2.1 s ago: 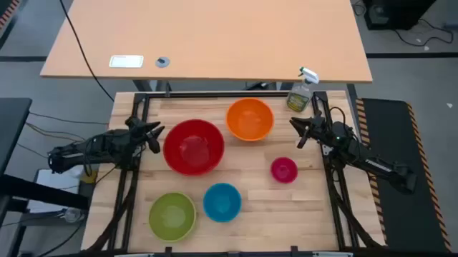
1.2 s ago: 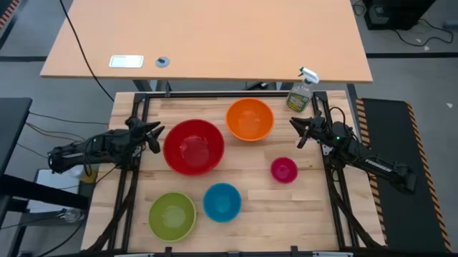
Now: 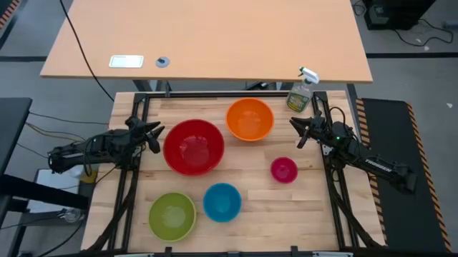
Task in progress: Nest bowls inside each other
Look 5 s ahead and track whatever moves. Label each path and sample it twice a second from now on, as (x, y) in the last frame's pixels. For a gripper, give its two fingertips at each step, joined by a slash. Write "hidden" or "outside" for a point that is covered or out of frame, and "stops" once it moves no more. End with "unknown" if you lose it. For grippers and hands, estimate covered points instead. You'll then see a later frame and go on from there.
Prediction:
orange bowl: (250, 119) (250, 119) (250, 119) (250, 119) (250, 119) (250, 119) (250, 119) (252, 123) (254, 126) (244, 126) (228, 132)
robot's left gripper: (161, 123)/(164, 127) (161, 123)/(164, 127) (160, 114)/(161, 116) (157, 110)/(158, 112) (170, 112)/(171, 113) (174, 113)/(177, 115) (171, 107)/(175, 109) (173, 108)/(177, 109) (173, 108)/(177, 109) (175, 109)/(179, 111) (179, 115)/(182, 117)
robot's right gripper: (290, 120)/(292, 118) (290, 120)/(292, 118) (302, 107)/(302, 105) (301, 107)/(300, 106) (282, 113)/(284, 112) (272, 116)/(277, 114) (267, 117)/(274, 115) (267, 122)/(271, 121) (269, 120)/(269, 120) (259, 109)/(260, 109) (242, 112)/(242, 112)

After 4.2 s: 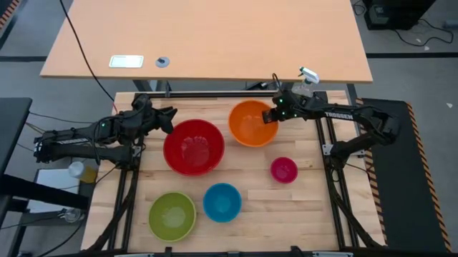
orange bowl: (253, 124) (237, 129) (220, 134) (203, 140) (198, 145) (198, 146) (200, 148) (199, 149) stops
robot's left gripper: (173, 108)/(177, 109) (176, 111)/(180, 113) (179, 116)/(182, 118) (172, 106)/(175, 110) (172, 110)/(175, 114) (176, 130)/(180, 133) (176, 138)/(181, 141) (175, 137)/(180, 140) (176, 138)/(181, 142) (179, 144)/(183, 148) (181, 178)/(182, 183)
robot's right gripper: (267, 116)/(268, 116) (251, 108)/(251, 108) (232, 115)/(233, 115) (213, 125)/(214, 124) (207, 128)/(208, 128) (209, 128)/(209, 128) (209, 130)/(210, 129) (208, 132)/(209, 131) (209, 132)/(212, 128) (215, 130)/(217, 125) (227, 152)/(227, 146)

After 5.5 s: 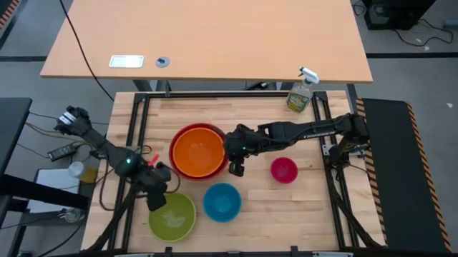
green bowl: (172, 217) (172, 217) (172, 217) (170, 216) (168, 219) (178, 204) (186, 188) (193, 171) (200, 154) stops
robot's left gripper: (158, 190)/(160, 196) (159, 190)/(163, 199) (160, 194)/(163, 200) (160, 198)/(161, 198) (160, 200)/(160, 201) (171, 191)/(171, 191) (185, 168)/(185, 168) (185, 151)/(185, 151) stops
robot's right gripper: (224, 157)/(225, 151) (223, 163)/(225, 157) (223, 162)/(224, 157) (222, 161)/(224, 155) (222, 160)/(223, 155) (221, 156)/(223, 151) (229, 152)/(231, 147) (238, 153)/(241, 148) (240, 146)/(243, 141) (238, 146)/(240, 141) (236, 146)/(239, 141)

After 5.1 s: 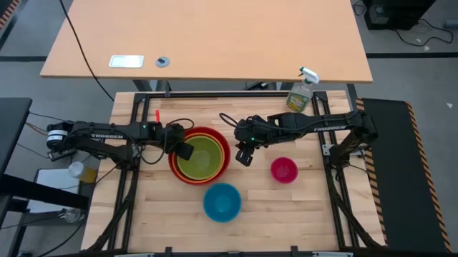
blue bowl: (222, 202) (222, 202) (222, 202) (222, 202) (222, 202) (222, 202) (224, 202) (227, 202) (224, 207) (215, 191) (206, 159)
robot's left gripper: (183, 149)/(188, 150) (182, 147)/(186, 149) (190, 141)/(193, 144) (187, 191)/(187, 195) (187, 209)/(188, 214) (191, 211)/(192, 216) (189, 213)/(190, 218) (188, 215)/(189, 220) (189, 213)/(188, 218) (185, 184)/(185, 189) (185, 170)/(187, 174)
robot's right gripper: (236, 146)/(239, 141) (236, 146)/(238, 141) (235, 147)/(238, 142) (239, 157)/(241, 153) (241, 181)/(244, 176) (232, 189)/(236, 183) (233, 189)/(236, 184) (234, 189)/(235, 188) (225, 197)/(226, 197) (210, 180)/(211, 180) (209, 145)/(209, 144)

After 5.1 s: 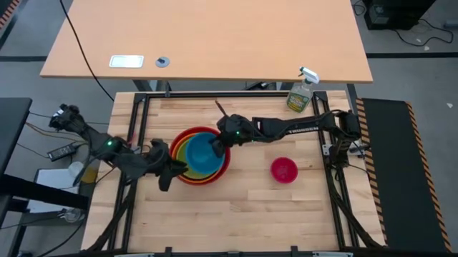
robot's left gripper: (186, 166)/(188, 170) (187, 152)/(189, 157) (185, 147)/(187, 151) (183, 148)/(185, 152) (182, 153)/(184, 157) stops
robot's right gripper: (210, 142)/(210, 142) (210, 141)/(210, 141) (206, 144)/(207, 143) (202, 148)/(203, 147) (205, 150)/(206, 150) (204, 153)/(208, 148) (203, 148)/(206, 142) (208, 145)/(212, 139) (226, 146)/(229, 139) (257, 160)/(257, 153) (277, 164)/(277, 157)

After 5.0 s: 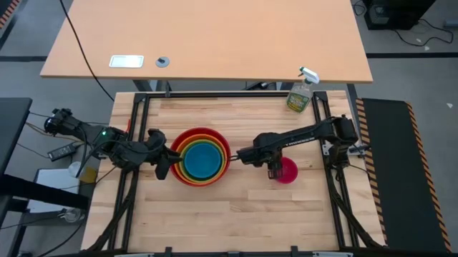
small pink bowl: (284, 170) (284, 170) (284, 170) (279, 174) (245, 171) (222, 168) (205, 161) stops
robot's right gripper: (277, 164)/(277, 157) (283, 162)/(284, 153) (281, 165)/(282, 158) (280, 164)/(280, 164) (247, 165)/(247, 165) (223, 151)/(224, 150) (209, 151)/(209, 151) (207, 154)/(207, 153) (211, 155)/(211, 154) (210, 155)/(212, 153) (211, 151)/(213, 148)

